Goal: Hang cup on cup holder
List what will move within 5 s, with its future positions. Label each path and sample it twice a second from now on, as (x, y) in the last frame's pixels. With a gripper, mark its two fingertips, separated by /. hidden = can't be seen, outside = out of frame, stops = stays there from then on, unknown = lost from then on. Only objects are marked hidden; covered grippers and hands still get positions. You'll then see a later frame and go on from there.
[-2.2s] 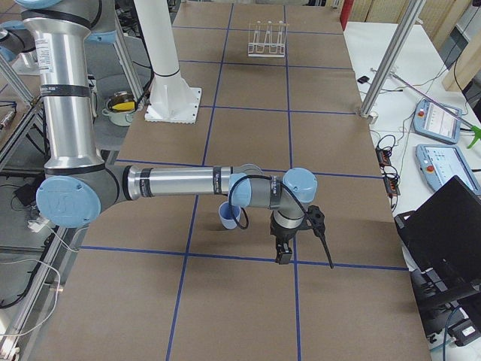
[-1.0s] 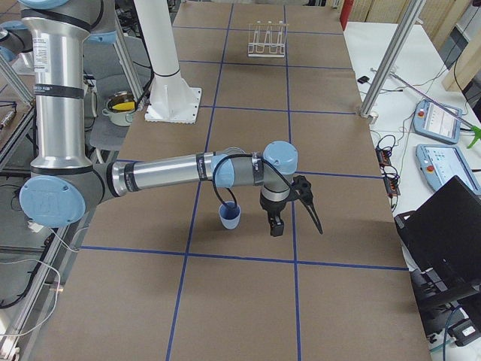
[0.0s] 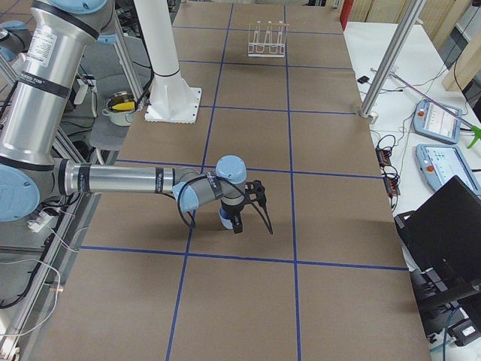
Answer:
light blue cup: (228, 216) (228, 216) (240, 204) (260, 181) (280, 152) (289, 121) (281, 95) (274, 70) (264, 51) (252, 43) (240, 35)
robot's left gripper: outside/(273, 1) outside/(272, 1) outside/(272, 1) outside outside outside (290, 6)/(285, 8) (280, 17)/(278, 10) (263, 24)/(265, 13) (253, 28)/(256, 13) (247, 28)/(251, 12)
robot's right gripper: (231, 209)/(236, 230) (231, 214)/(235, 228) (236, 216)/(236, 217) (257, 196)/(258, 197) (288, 157)/(288, 158) (296, 122)/(296, 123) (291, 97)/(291, 98) (281, 76)/(281, 77) (264, 61)/(265, 62) (249, 51)/(249, 52) (240, 43)/(240, 44)

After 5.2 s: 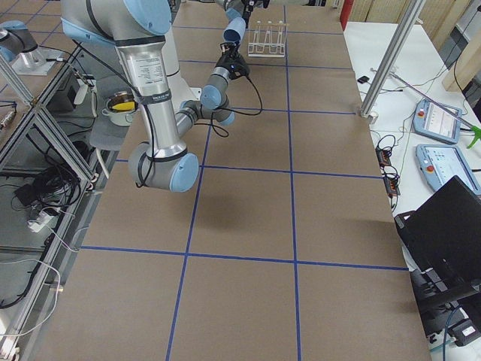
light blue cup: (234, 31) (236, 30) (237, 28) (238, 27) (239, 27) (240, 27) (240, 27) (240, 27) (240, 27) (248, 22) (261, 15)
robot's left gripper: (246, 28)/(250, 12) (243, 28)/(248, 12) (241, 29)/(246, 13) (241, 29)/(246, 14) (241, 30)/(246, 14) (241, 30)/(246, 14) (241, 30)/(245, 16) (241, 30)/(245, 17) (241, 30)/(244, 17) (247, 23)/(250, 10) (262, 17)/(263, 5)
robot's right gripper: (238, 43)/(238, 43) (237, 41)/(238, 41) (240, 40)/(240, 41) (241, 39)/(242, 40) (242, 38)/(243, 39) (242, 39)/(243, 39) (243, 39)/(244, 39) (241, 37)/(244, 42) (234, 32)/(243, 50) (245, 49)/(253, 68) (274, 81)/(278, 102)

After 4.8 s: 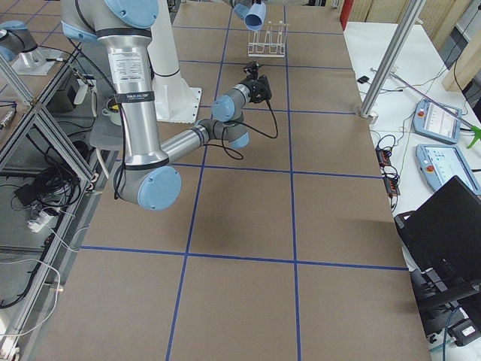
light blue cup: (256, 16) (269, 13) (276, 11) (282, 9) (284, 10) (283, 14) (279, 18) (281, 22) (281, 26) (282, 32) (281, 37)
robot's left gripper: (257, 18)/(259, 5) (270, 14)/(271, 4) (281, 6)/outside (283, 6)/(281, 3) (286, 6)/(284, 8) (282, 5)/(280, 10) (280, 11)/(278, 17) (282, 16)/(279, 22) (281, 21)/(279, 27) (283, 26)/(281, 32) (283, 32)/(280, 38)
robot's right gripper: (262, 67)/(268, 88) (290, 103)/(291, 125) (292, 156)/(296, 177) (278, 193)/(285, 215) (271, 204)/(278, 226) stops

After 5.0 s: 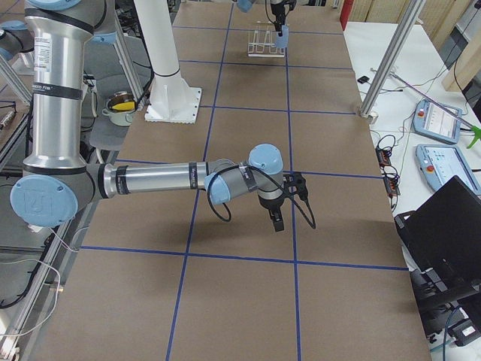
robot's left gripper: (283, 31)/(280, 38) (285, 36)/(282, 42) (286, 34)/(282, 42) (284, 21)/(280, 29) outside/(285, 7) outside outside outside stops
robot's right gripper: (271, 205)/(278, 228) (271, 205)/(278, 227) (272, 204)/(279, 227) (270, 209)/(277, 232) (265, 224)/(269, 248) (262, 232)/(264, 258) (263, 231)/(266, 257) (262, 232)/(265, 258) stops

